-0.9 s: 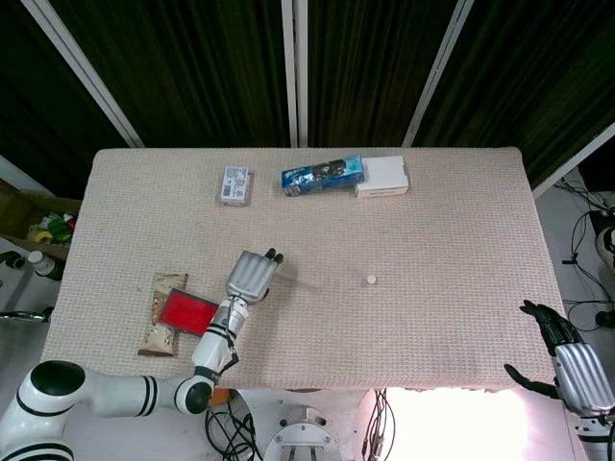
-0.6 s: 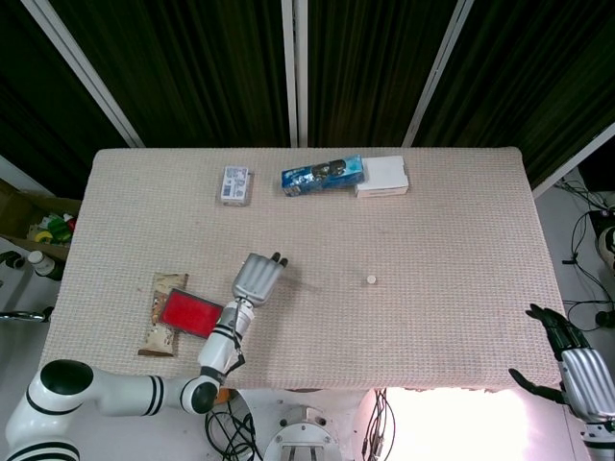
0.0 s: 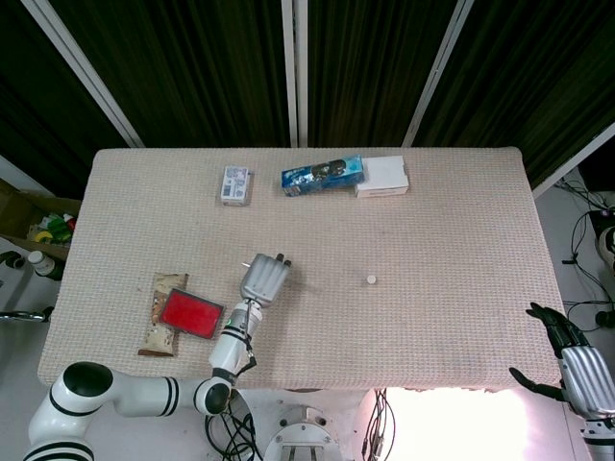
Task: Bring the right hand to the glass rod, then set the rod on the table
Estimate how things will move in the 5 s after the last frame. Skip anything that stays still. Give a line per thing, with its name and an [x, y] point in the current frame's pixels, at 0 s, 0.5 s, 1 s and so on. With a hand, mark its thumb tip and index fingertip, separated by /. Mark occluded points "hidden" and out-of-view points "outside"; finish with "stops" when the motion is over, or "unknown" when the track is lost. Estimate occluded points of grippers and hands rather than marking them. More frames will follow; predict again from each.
clear glass rod: [282, 277] [285, 272] [273, 262] [257, 255] [252, 255] [250, 257] [248, 258] [248, 258] [256, 258] [278, 258] [293, 259]
small white stopper: [371, 279] [371, 279] [371, 279] [371, 279] [371, 279] [371, 279] [371, 279] [371, 276] [377, 254] [367, 236] [350, 239]
left robot hand: [282, 279]/[289, 264] [280, 275]/[287, 259] [269, 266]/[273, 253] [257, 261]/[259, 250] [252, 261]/[254, 251] [250, 262]/[252, 253] [248, 264]/[250, 254] [248, 264]/[250, 254] [258, 263]/[260, 252] [284, 264]/[285, 252] [298, 265]/[300, 253]
right robot hand: [510, 369]/[527, 311] [507, 367]/[521, 308] [480, 353]/[481, 296] [429, 321]/[418, 272] [393, 298]/[380, 265] [378, 289]/[368, 267] [376, 286]/[370, 273] [375, 281]/[371, 271] [380, 260]/[378, 248] [369, 243]/[367, 230] [353, 246]/[350, 233]

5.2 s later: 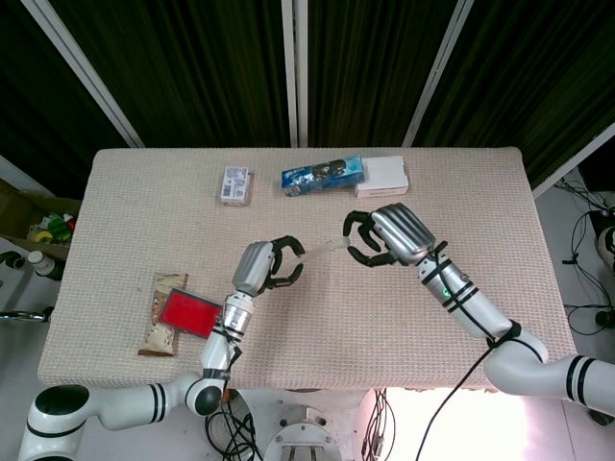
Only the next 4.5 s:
clear glass rod: [296, 259] [297, 259] [297, 259] [294, 258] [292, 257] [279, 256] [269, 258] [286, 264] stops
small white stopper: [345, 241] [340, 244] [334, 246] [330, 245] [330, 243] [319, 247] [311, 260] [326, 274] stops
left robot hand: [301, 265]/[303, 254] [303, 264]/[304, 254] [303, 263]/[305, 253] [300, 262]/[302, 251] [299, 262]/[301, 251] [284, 261]/[286, 250] [268, 264]/[272, 255] [281, 269]/[285, 258] [267, 269]/[278, 233] [141, 254]/[139, 205]
right robot hand: [349, 248]/[346, 235] [344, 250]/[341, 237] [340, 251]/[336, 239] [336, 251]/[332, 238] [335, 260]/[327, 232] [365, 255]/[354, 210] [431, 259]/[430, 213] [448, 268]/[449, 222] [466, 272]/[470, 226] [519, 294]/[538, 235]

